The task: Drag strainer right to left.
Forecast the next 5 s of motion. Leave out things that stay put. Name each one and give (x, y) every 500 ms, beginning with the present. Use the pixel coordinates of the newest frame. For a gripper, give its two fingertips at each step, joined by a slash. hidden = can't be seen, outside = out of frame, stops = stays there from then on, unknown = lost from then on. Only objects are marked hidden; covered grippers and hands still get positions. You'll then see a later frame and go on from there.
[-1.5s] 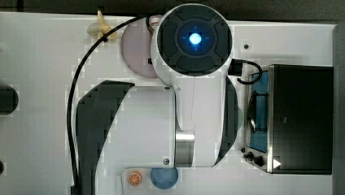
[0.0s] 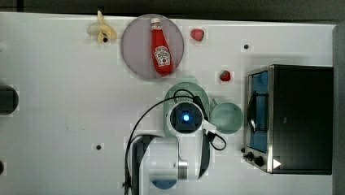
green oval strainer: (187, 115) (186, 115) (181, 115) (175, 115) (162, 115) (144, 117) (131, 115) (115, 111) (98, 112) (84, 113) (71, 115)
gripper: (186, 139)/(179, 116) (175, 120)/(171, 97) (171, 127)/(170, 106) (161, 127)/(160, 106) (147, 126)/(144, 105) (132, 127)/(131, 106) (118, 122)/(118, 101) (101, 123)/(102, 102) (83, 122)/(84, 100) (71, 122)/(71, 100) (64, 125)/(66, 104)

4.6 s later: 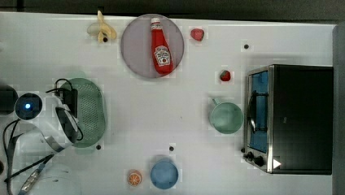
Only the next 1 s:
green oval strainer: (82, 113) (69, 115) (70, 112)

